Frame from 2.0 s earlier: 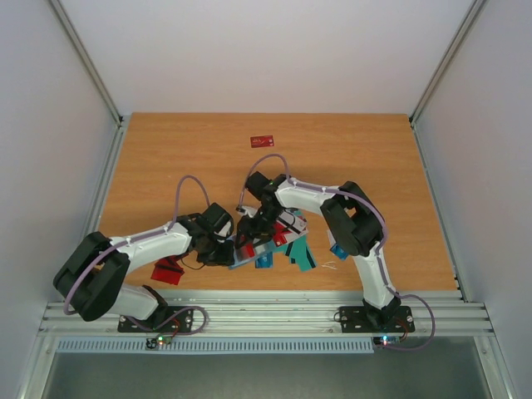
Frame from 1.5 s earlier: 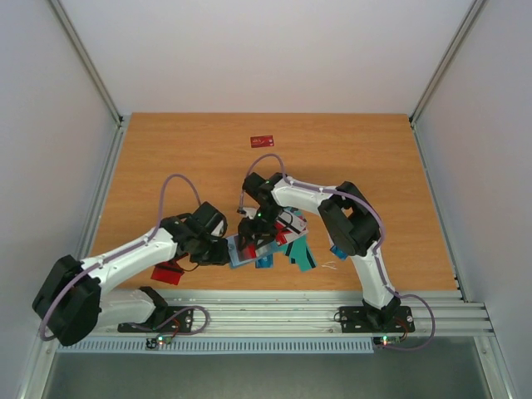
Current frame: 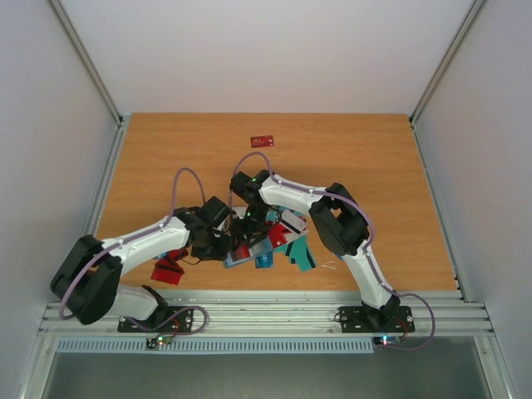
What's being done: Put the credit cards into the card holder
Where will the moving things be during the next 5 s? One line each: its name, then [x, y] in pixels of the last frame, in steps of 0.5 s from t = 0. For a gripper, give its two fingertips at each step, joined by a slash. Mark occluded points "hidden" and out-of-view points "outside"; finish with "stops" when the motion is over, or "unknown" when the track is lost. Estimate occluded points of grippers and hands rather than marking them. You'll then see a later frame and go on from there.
blue card holder: [247, 249] [243, 248] [241, 248] [239, 248] [237, 249] [237, 249] [234, 249] [230, 249] [229, 250] [229, 251] [237, 247]
red credit card: [240, 249] [237, 249] [235, 249] [232, 249] [230, 249] [230, 249] [228, 249] [225, 249] [224, 252] [225, 253] [232, 248]
robot's left gripper: [219, 257]/[226, 257] [212, 255]/[219, 255] [213, 254]/[219, 254] [214, 252]/[218, 251] [209, 237]/[225, 237] [210, 241]/[228, 242] [207, 239]/[223, 240] [200, 245]/[207, 244] [199, 250]/[203, 249] [203, 253]/[205, 253] [211, 247]/[213, 247]
robot's right gripper: [234, 250]/[247, 248] [232, 250]/[244, 248] [230, 248]/[240, 246] [227, 247]/[238, 246] [226, 246]/[238, 245] [234, 243]/[247, 240] [239, 246]/[252, 244] [238, 245]/[251, 242] [221, 238]/[231, 236] [232, 242]/[239, 240] [247, 245]/[253, 244]

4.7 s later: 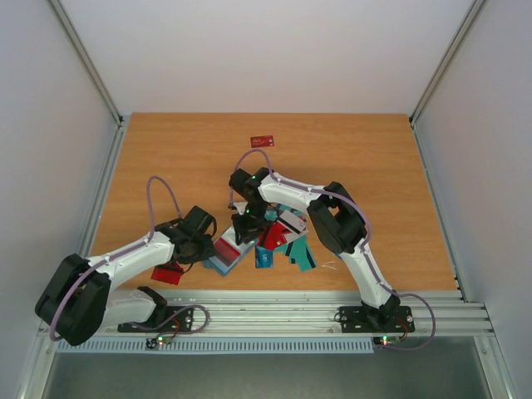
blue card holder: [229, 250] [243, 245] [254, 241] [256, 241] [258, 242] [259, 242] [261, 242] [263, 240] stops
red credit card: [225, 252] [238, 246] [248, 242] [251, 243] [253, 244] [256, 245] [259, 244] [264, 240] [269, 237] stops
red card with black stripe: [267, 235] [277, 233] [282, 230] [283, 229] stops
blue credit card: [263, 256] [267, 255] [270, 254] [272, 254] [274, 254] stops
robot's left gripper: [204, 253]/[206, 253] [221, 237]/[224, 237] [230, 234]/[233, 233] [232, 234]/[235, 234] [235, 234]/[237, 234] [236, 235]/[238, 234] stops
robot's right gripper: [238, 244]/[245, 243] [254, 241]/[261, 240] [250, 234]/[261, 232] [242, 244]/[258, 236] [244, 249]/[262, 242] [242, 247]/[262, 240] [248, 244]/[265, 236] [253, 239]/[271, 230] [259, 237]/[275, 227] [258, 238]/[274, 227] [256, 242]/[272, 232]

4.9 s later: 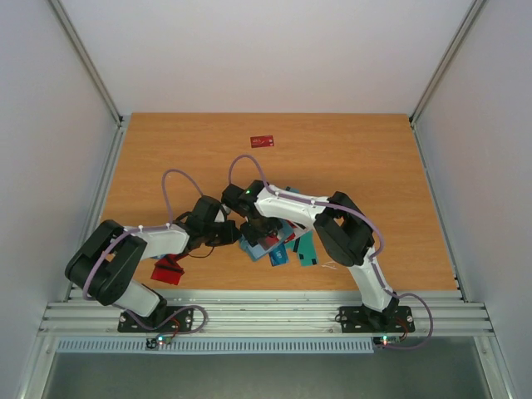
blue card holder: [266, 238] [265, 239] [263, 240] [261, 241] [259, 243] [258, 243] [254, 237] [250, 235] stops
red credit card: [269, 238] [267, 239] [265, 240] [263, 241] [261, 241] [260, 241] [255, 235] stops
blue credit card: [278, 254] [276, 254] [274, 254] [271, 255] [266, 257] stops
robot's left gripper: [240, 234]/[241, 234] [241, 234]/[242, 233] [237, 236]/[238, 235] [241, 228]/[244, 228] [240, 232]/[248, 229] [248, 227]/[252, 226] [252, 219]/[252, 219] [251, 220]/[252, 220] [252, 218]/[255, 219] [254, 222]/[265, 224] [265, 230]/[278, 231]
robot's right gripper: [256, 242]/[272, 231] [254, 246]/[269, 237] [253, 241]/[268, 239] [248, 240]/[261, 241] [249, 239]/[261, 241] [248, 238]/[260, 241] [253, 230]/[267, 233] [278, 223]/[295, 227] [291, 223]/[309, 228] [296, 222]/[314, 228] [299, 220]/[317, 227]

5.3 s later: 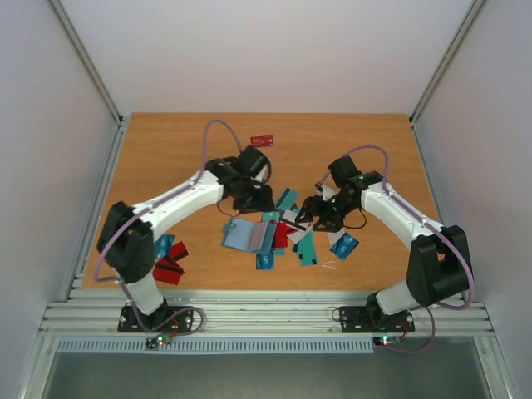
blue card holder: [249, 235] [249, 235] [249, 235] [248, 237] [244, 244] stops
red credit card: [258, 236] [258, 236] [258, 236] [257, 237] [252, 242] stops
robot's left gripper: [260, 210]/[273, 209] [236, 208]/[250, 208] [236, 213]/[248, 214] [235, 220]/[246, 221] [223, 226]/[235, 228] [234, 214]/[244, 214] [270, 215]/[273, 216] [273, 222]/[274, 222] [272, 228]/[272, 228] stops
robot's right gripper: [296, 221]/[313, 228] [277, 223]/[293, 229] [275, 227]/[284, 231] [270, 231]/[277, 234] [263, 225]/[269, 227] [275, 220]/[285, 223] [285, 229]/[297, 235] [284, 223]/[295, 230] [285, 230]/[295, 237] [283, 230]/[293, 238] [276, 234]/[286, 241]

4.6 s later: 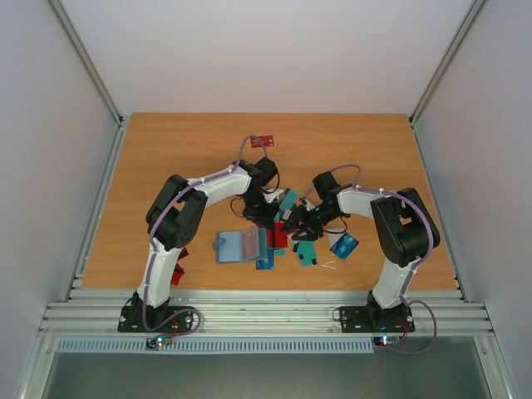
red card with black stripe: [279, 235] [278, 236] [276, 236] [275, 235] [275, 235] [274, 234] [275, 234] [273, 234] [272, 234] [272, 234] [265, 232]
robot's left gripper: [271, 229]/[272, 229] [274, 231]/[274, 231] [277, 235]/[278, 235] [270, 229]/[272, 229] [260, 227]/[262, 228] [259, 228]/[261, 229] [262, 229]/[264, 230] [264, 230]/[266, 230] [265, 230]/[267, 231] [266, 228]/[269, 229] [253, 209]/[262, 210]
robot's right gripper: [282, 231]/[292, 238] [276, 234]/[285, 241] [275, 233]/[284, 241] [275, 229]/[284, 236] [277, 227]/[286, 234] [276, 226]/[285, 233] [275, 227]/[283, 233] [273, 226]/[277, 230] [273, 231]/[274, 232] [277, 230]/[277, 230] [281, 217]/[281, 217]

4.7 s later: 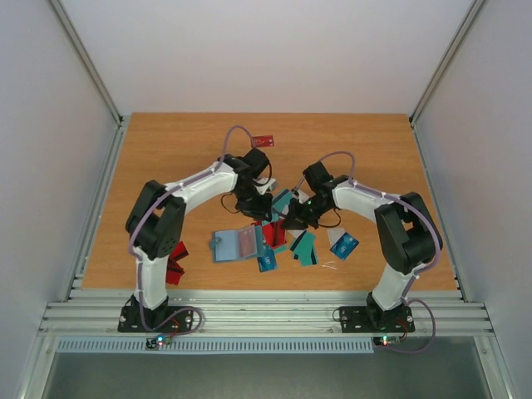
red card with black stripe: [272, 233] [258, 232] [250, 233] [247, 237] [245, 239] [243, 241] [241, 244] [237, 245] stops
robot's left gripper: [264, 219]/[270, 220] [228, 218]/[238, 220] [210, 241]/[217, 240] [215, 246]/[219, 246] [217, 247]/[220, 247] [217, 248]/[220, 247] [217, 248]/[221, 247] [217, 248]/[221, 247] [214, 244]/[220, 243] [207, 248]/[218, 246] [214, 253]/[224, 251]
robot's right gripper: [282, 227]/[282, 228] [269, 218]/[269, 218] [248, 228]/[248, 228] [248, 232]/[248, 232] [246, 232]/[246, 232] [243, 234]/[243, 234] [243, 240]/[243, 240] [237, 240]/[237, 240] [238, 242]/[241, 243] [237, 242]/[245, 245] [231, 244]/[241, 246]

